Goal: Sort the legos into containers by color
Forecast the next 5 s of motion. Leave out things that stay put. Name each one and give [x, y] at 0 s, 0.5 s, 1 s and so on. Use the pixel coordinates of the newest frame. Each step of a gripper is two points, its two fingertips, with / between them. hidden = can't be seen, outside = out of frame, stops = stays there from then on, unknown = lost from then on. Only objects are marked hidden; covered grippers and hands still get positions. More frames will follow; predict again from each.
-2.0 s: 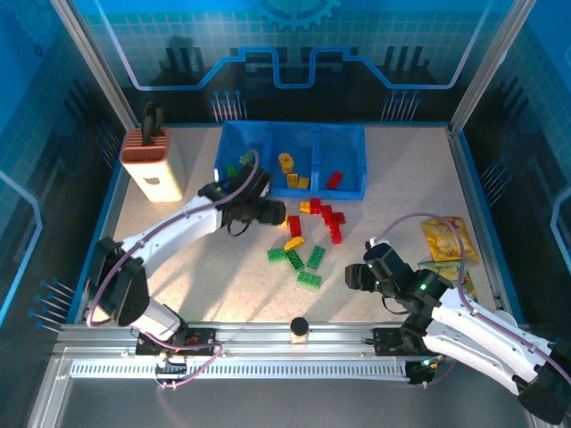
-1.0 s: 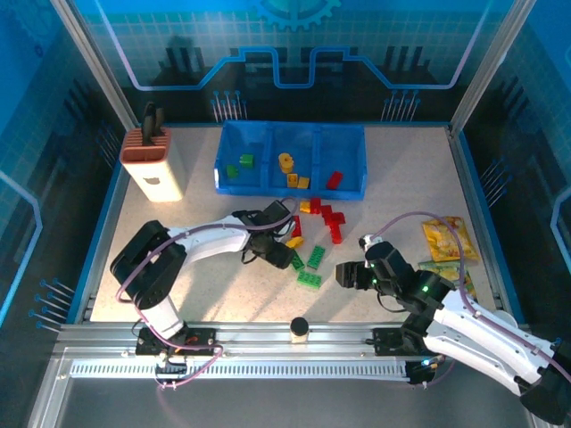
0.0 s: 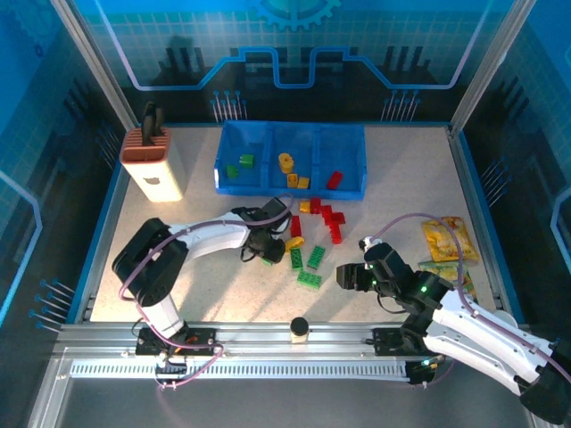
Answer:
green lego brick: [269, 257] [243, 186] [246, 177] stops
red lego brick: [335, 234] [335, 234] [335, 234] [335, 234] [335, 234] hidden hidden hidden [333, 220] [332, 204] [331, 188]
robot's left gripper: [268, 251]/[276, 255] [232, 182]/[240, 180] [241, 165]/[250, 163] [232, 168]/[252, 164] [243, 217]/[263, 216] [243, 258]/[263, 260] [233, 261]/[253, 263] [231, 263]/[250, 265] [229, 264]/[248, 266] [227, 266]/[246, 268] [231, 268]/[253, 271]
robot's right gripper: [340, 271]/[360, 269] [340, 271]/[360, 269] [343, 273]/[363, 272] [343, 274]/[364, 272] [335, 247]/[352, 245] [326, 233]/[339, 231] [326, 230]/[342, 227] [325, 229]/[341, 227] [326, 211]/[332, 209] [336, 172]/[343, 171] [327, 176]/[344, 175]

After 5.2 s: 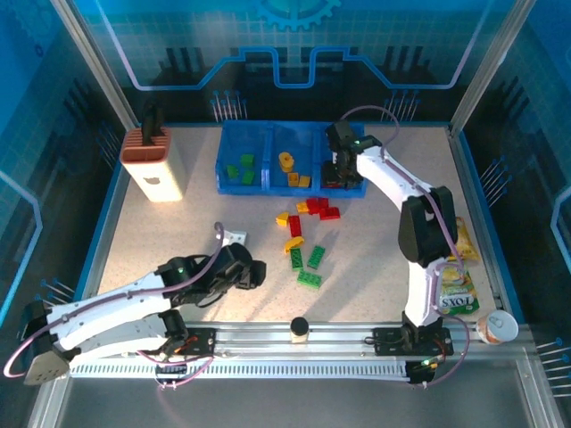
green lego brick: [316, 258] [316, 258] [316, 258] [316, 258] [316, 258] [316, 258] [316, 258] [316, 258] [316, 258] [316, 258] [281, 210]
small yellow lego brick: [283, 218] hidden hidden hidden hidden hidden hidden [293, 176] [293, 176] [293, 176] hidden
robot's left gripper: [236, 264]/[260, 267] [260, 233]/[283, 234] [267, 219]/[286, 219] [271, 219]/[287, 220] [275, 213]/[284, 213] [288, 162]/[297, 162] [276, 175]/[295, 175] [269, 189]/[289, 191] [245, 246]/[265, 248] [229, 258]/[248, 258] [223, 257]/[241, 257]
robot's right gripper: [328, 181]/[345, 180] [328, 227]/[347, 225] [347, 249]/[366, 249] [351, 255]/[370, 255] [351, 258]/[370, 258] [345, 263]/[363, 264] [343, 269]/[361, 269] [334, 269]/[353, 268] [312, 256]/[332, 256] [310, 257]/[324, 257] [289, 217]/[299, 216]

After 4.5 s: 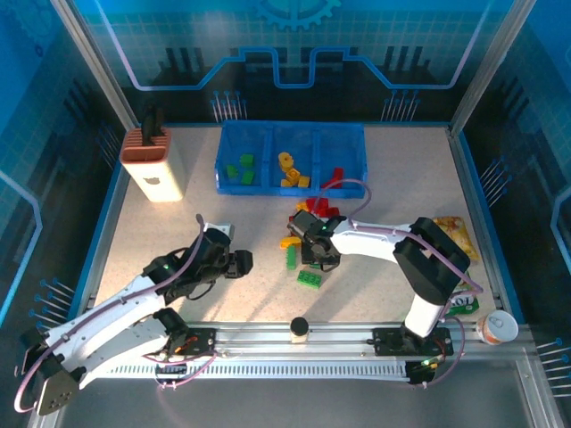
green lego brick: [316, 258] [281, 210] [247, 163] hidden hidden hidden hidden hidden [237, 175] stops
robot's left gripper: [229, 258]/[248, 258] [223, 257]/[242, 257] [211, 257]/[229, 257] [207, 257]/[224, 257] [203, 257]/[220, 257] [203, 256]/[220, 256] [203, 256]/[220, 256] [203, 257]/[220, 257] [226, 259]/[245, 260] [264, 264]/[283, 266] [280, 262]/[298, 264]
robot's right gripper: [310, 257]/[324, 257] [290, 219]/[299, 218] [248, 177]/[257, 176] [232, 174]/[240, 173] [231, 168]/[241, 166] [232, 170]/[243, 168] [236, 181]/[246, 178] [234, 186]/[245, 182] [252, 178]/[275, 170] [314, 216]/[338, 213] [343, 238]/[366, 238]

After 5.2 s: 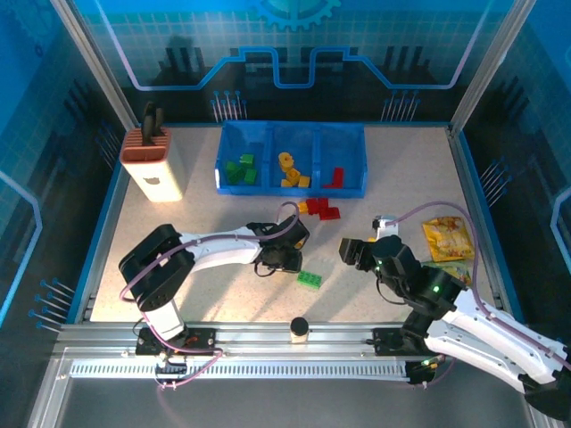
green lego brick: hidden hidden [253, 185] [250, 163] hidden [252, 170] [252, 170] [252, 170] [252, 170] [252, 170] hidden
green lego brick: [310, 280] [310, 280] [310, 280] [310, 280] [310, 280] [310, 280] hidden hidden hidden [247, 224] hidden
robot's left gripper: [283, 264]/[295, 266] [284, 250]/[289, 251] [244, 196]/[249, 194] [247, 176]/[252, 175] [240, 181]/[257, 177] [235, 203]/[252, 200] [221, 234]/[238, 232] [212, 245]/[229, 243] [208, 248]/[225, 247] stops
robot's right gripper: [345, 240]/[368, 241] [343, 243]/[365, 244] [333, 253]/[355, 252] [332, 266]/[355, 262] [336, 272]/[360, 268] [315, 286]/[340, 274] [305, 289]/[326, 276] [305, 288]/[320, 279] [282, 273]/[290, 268] [245, 210]/[253, 206] [243, 178]/[252, 175]

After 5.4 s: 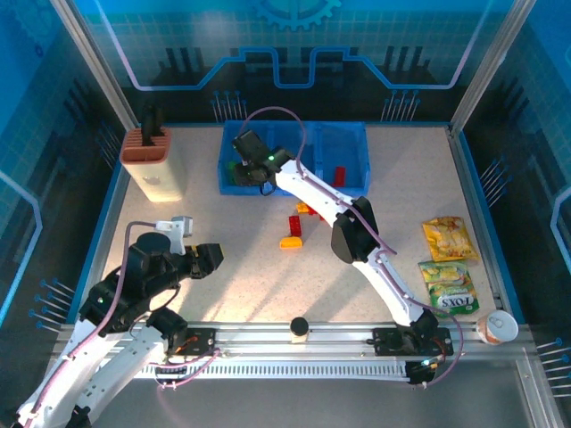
curved yellow lego brick: [291, 243] [291, 243] [291, 243] [291, 243] [291, 243] [291, 243] hidden [306, 207] hidden [297, 179] [301, 179]
robot's left gripper: [206, 248]/[222, 248] [207, 249]/[223, 248] [233, 252]/[251, 252] [262, 244]/[281, 245] [279, 235]/[296, 238] [289, 247]/[306, 252] [290, 250]/[296, 252] [300, 220]/[304, 221] [292, 170]/[296, 171] [287, 171]/[302, 172] [278, 194]/[294, 195]
robot's right gripper: [241, 177]/[253, 174] [238, 181]/[256, 175] [277, 190]/[302, 184] [322, 246]/[345, 245] [335, 255]/[357, 255] [334, 259]/[355, 260] [333, 259]/[355, 260] [334, 259]/[356, 259] [339, 261]/[360, 261] stops

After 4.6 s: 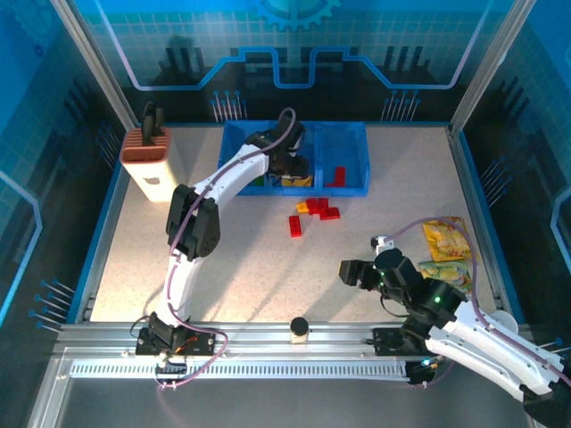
red lego brick: [295, 226] [295, 226] [295, 226] [296, 226] [296, 226] hidden [327, 161] hidden [340, 146] stops
robot's left gripper: [285, 174]/[301, 175] [280, 202]/[297, 204] [286, 217]/[302, 220] [290, 226]/[299, 228] [308, 205]/[316, 206] [324, 160]/[332, 160] [326, 155]/[334, 155] [325, 156]/[342, 157] [302, 166]/[320, 165] [291, 174]/[309, 172] [288, 183]/[304, 182]
robot's right gripper: [343, 265]/[365, 266] [341, 264]/[362, 265] [345, 263]/[366, 264] [347, 263]/[369, 265] [353, 264]/[376, 267] [362, 267]/[385, 271] [360, 267]/[382, 270] [361, 267]/[383, 271] [358, 267]/[381, 270] [355, 266]/[378, 269] [353, 268]/[375, 271]

